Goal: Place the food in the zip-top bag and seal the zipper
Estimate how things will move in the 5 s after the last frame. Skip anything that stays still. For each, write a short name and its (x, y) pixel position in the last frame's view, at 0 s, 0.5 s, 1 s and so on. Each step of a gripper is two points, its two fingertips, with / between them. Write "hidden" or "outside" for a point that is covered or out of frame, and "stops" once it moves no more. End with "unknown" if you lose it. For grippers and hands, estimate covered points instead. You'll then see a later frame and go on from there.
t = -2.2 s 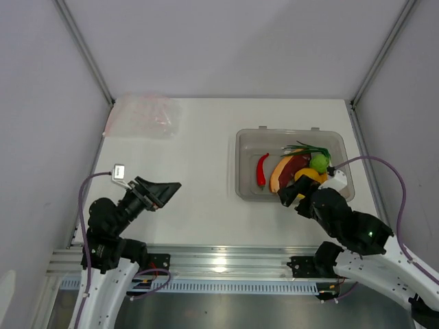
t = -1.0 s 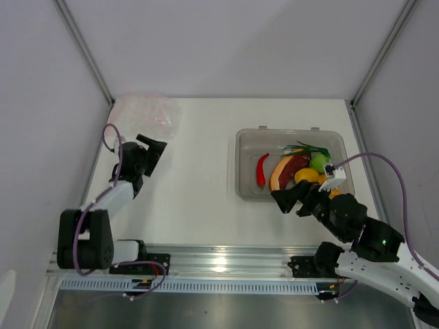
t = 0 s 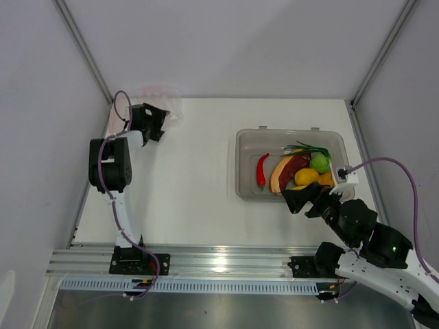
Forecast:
clear zip-top bag with pink zipper: (145, 110) (146, 107) (150, 110) (161, 134) (170, 163) (171, 170) (171, 171) (168, 171) (164, 170) (174, 175) (202, 184)
robot's left gripper: (163, 130)/(168, 112) (164, 125)/(166, 113) (168, 115)/(168, 115) (173, 138)/(173, 138) (176, 185)/(176, 184) (169, 194)/(178, 180) (153, 190)/(165, 176) (121, 198)/(137, 181) (121, 204)/(137, 187) (117, 204)/(135, 187) (104, 196)/(125, 183)
robot's right gripper: (282, 190)/(303, 190) (276, 189)/(298, 189) (274, 189)/(296, 189) (263, 195)/(285, 197) (251, 203)/(272, 205) (245, 207)/(266, 207) (213, 197)/(236, 190) (182, 194)/(198, 179) (181, 199)/(187, 193) (192, 198)/(192, 198) (215, 210)/(215, 210)

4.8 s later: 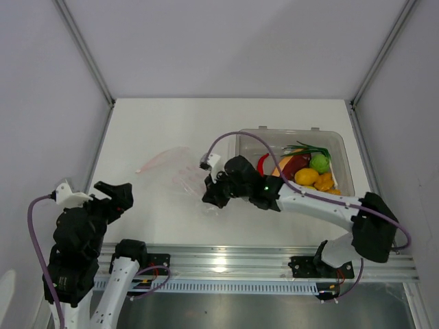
clear zip-top bag with pink zipper: (184, 177) (225, 193) (235, 204) (236, 212) (240, 222) (243, 226) (248, 217) (245, 210) (234, 209) stops
robot's left gripper: (108, 197)/(128, 184) (114, 192)/(136, 179) (162, 186)/(176, 172) (181, 193)/(187, 176) (185, 198)/(189, 180) (185, 202)/(189, 183) (185, 193)/(188, 183) (192, 190)/(192, 189) (197, 191)/(196, 195) (200, 192)/(196, 197) (202, 197)/(198, 195)
robot's right gripper: (203, 200)/(203, 200) (235, 218)/(235, 218) (250, 230)/(250, 230) (251, 236)/(251, 236) (246, 241)/(246, 241) (250, 241)/(250, 241) (242, 217)/(242, 217) (247, 199)/(247, 199) (240, 196)/(240, 196) (242, 193)/(242, 193) (239, 191)/(239, 191)

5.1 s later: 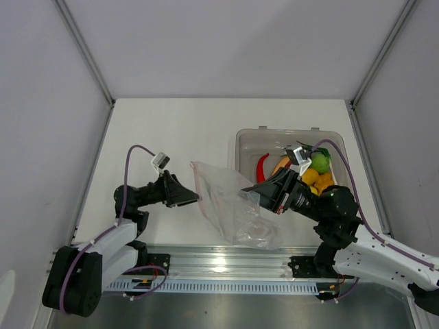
clear zip-top bag with pink zipper: (232, 206) (221, 204) (213, 209) (179, 187) (169, 187) (174, 191) (177, 190) (174, 188) (171, 193) (169, 191) (171, 186)
robot's left gripper: (201, 197)/(198, 195) (198, 196)/(198, 196) (182, 185)/(182, 185) (156, 189)/(156, 189) (158, 197)/(158, 197) (163, 199)/(163, 199) (162, 201)/(170, 195) (149, 201)/(160, 200) (154, 203)/(164, 200) (153, 190)/(153, 190) (163, 182)/(163, 182)
robot's right gripper: (239, 191)/(239, 191) (233, 191)/(232, 190) (238, 184)/(256, 182) (234, 187)/(252, 184) (174, 212)/(189, 200) (163, 219)/(178, 205) (171, 209)/(171, 209) (182, 198)/(182, 198) (176, 200)/(176, 200) (187, 194)/(189, 193) (190, 192)/(206, 188)

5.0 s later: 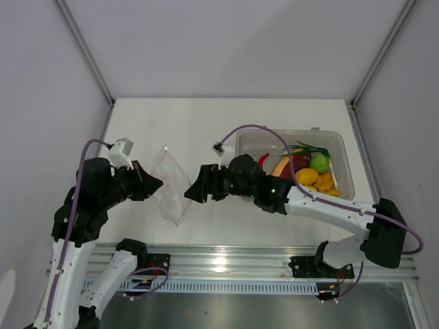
clear zip-top bag with pink zipper: (170, 186) (176, 182) (179, 180) (181, 178) (182, 178) (181, 179) (182, 181) (182, 181) (179, 186) (174, 190) (169, 194)
green onion: (313, 155) hidden hidden (313, 155) (313, 155) (313, 155) (312, 154) (309, 152) (300, 155) (288, 162) (275, 169)
round green vegetable: (320, 163) hidden hidden hidden (320, 163) (320, 163) (319, 162) (316, 157) (315, 155) (315, 152) (315, 149)
lumpy orange food piece: (327, 186) hidden hidden (327, 186) (327, 186) (327, 186) (326, 185) (325, 179) stops
robot's left gripper: (161, 182)/(161, 182) (173, 178)/(173, 178) (182, 176)/(182, 176) (187, 177)/(187, 177) (189, 176)/(189, 176) (189, 178)/(189, 178) (190, 180)/(190, 180) (192, 180)/(192, 180) (188, 188)/(188, 188) (178, 190)/(178, 190) (173, 191)/(173, 191)
robot's right gripper: (186, 194)/(201, 190) (251, 153)/(271, 156) (291, 152)/(307, 164) (290, 150)/(303, 161) (277, 151)/(296, 161) (281, 156)/(301, 165) (289, 146)/(308, 155) (294, 145)/(303, 149) (288, 150)/(288, 150) (277, 157)/(277, 157) (276, 179)/(276, 179)

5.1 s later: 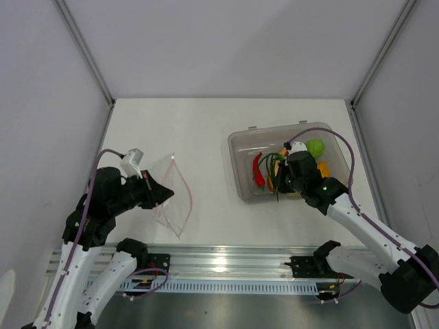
clear zip-top bag with pink zipper: (169, 194) (172, 193) (177, 191) (182, 188) (186, 187) (190, 186) (190, 186) (188, 186) (185, 187) stops
green onion: (274, 170) (252, 175) (225, 186) (206, 206) (204, 208) (206, 198) (196, 202) (188, 211) (185, 211) (184, 214) (182, 219)
robot's left gripper: (173, 192)/(173, 192) (175, 190)/(175, 190) (185, 188)/(185, 188) (191, 184)/(191, 184) (190, 185)/(190, 185) (188, 185)/(188, 185) (186, 182)/(186, 182) stops
robot's right gripper: (274, 181)/(274, 181) (257, 191)/(257, 191) (241, 191)/(241, 191) (235, 224)/(235, 224) (227, 231)/(227, 231) (225, 210)/(225, 210) (205, 194)/(208, 201) (207, 188)/(216, 191) (189, 219)/(202, 212) (186, 210)/(200, 203) (182, 210)/(196, 204)

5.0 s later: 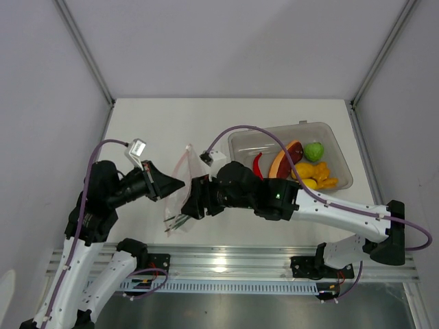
clear zip-top bag with pink zipper: (185, 190) (183, 191) (172, 190) (181, 194) stops
green onion: (182, 219) (184, 218) (181, 208) (189, 204) (185, 204) stops
robot's left gripper: (184, 182)/(184, 182) (184, 183)/(184, 183) (177, 190)/(177, 190) (179, 192)/(179, 192) (170, 189)/(170, 189) (173, 189)/(173, 189) (176, 190)/(176, 190) (179, 192)/(179, 192) stops
robot's right gripper: (182, 210)/(196, 204) (181, 210)/(192, 205) (189, 202)/(189, 202) (195, 204)/(195, 204) (200, 201)/(203, 200) (235, 166)/(252, 166) (260, 167)/(282, 173) (266, 177)/(289, 182) (266, 178)/(287, 182) (275, 177)/(275, 177) (277, 169)/(278, 169)

